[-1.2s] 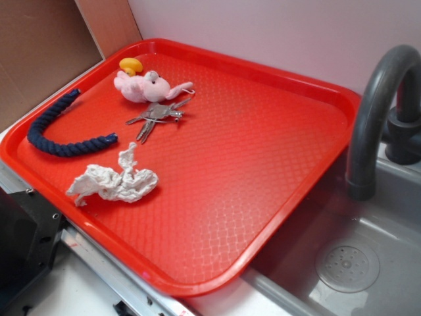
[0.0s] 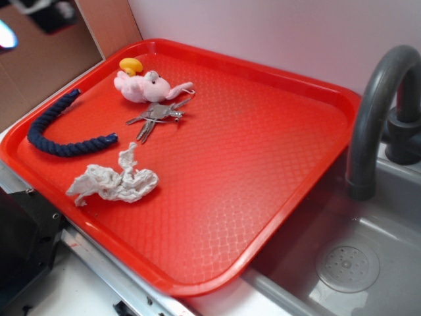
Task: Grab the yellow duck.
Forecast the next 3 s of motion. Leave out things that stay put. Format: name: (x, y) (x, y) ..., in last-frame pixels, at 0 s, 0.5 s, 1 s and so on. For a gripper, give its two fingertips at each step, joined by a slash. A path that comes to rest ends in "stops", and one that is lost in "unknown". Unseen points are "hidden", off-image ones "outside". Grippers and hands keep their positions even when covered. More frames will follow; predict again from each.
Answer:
yellow rubber duck: (131, 66) (131, 66) (131, 66) (131, 66) (133, 67) (134, 65) (128, 55)
robot's right gripper: (19, 53)/(68, 34) (81, 61)/(122, 42) (109, 71)/(148, 56) (117, 68)/(154, 55) (127, 70)/(152, 62) (132, 74)/(149, 68) (127, 23)/(144, 18)

